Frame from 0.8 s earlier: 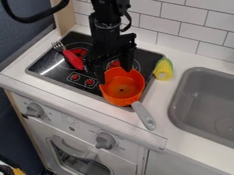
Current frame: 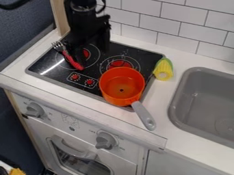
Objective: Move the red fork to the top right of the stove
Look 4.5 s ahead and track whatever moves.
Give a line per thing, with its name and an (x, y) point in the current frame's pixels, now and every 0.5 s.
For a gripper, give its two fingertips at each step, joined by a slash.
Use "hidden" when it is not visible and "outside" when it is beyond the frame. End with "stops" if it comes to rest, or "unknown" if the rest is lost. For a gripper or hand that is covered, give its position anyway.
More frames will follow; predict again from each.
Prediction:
red-handled fork: (69, 56) (69, 56) (69, 56) (69, 56) (70, 56) (82, 53) (103, 50) (120, 48) (128, 50) (136, 52)
black robot gripper: (80, 66)/(105, 52) (79, 61)/(100, 50) (69, 62)/(88, 51) (66, 63)/(82, 54) (68, 63)/(79, 55) (81, 59)/(89, 52) (102, 56)/(109, 50) (121, 54)/(126, 49) (129, 56)/(134, 50) (137, 58)/(141, 52)

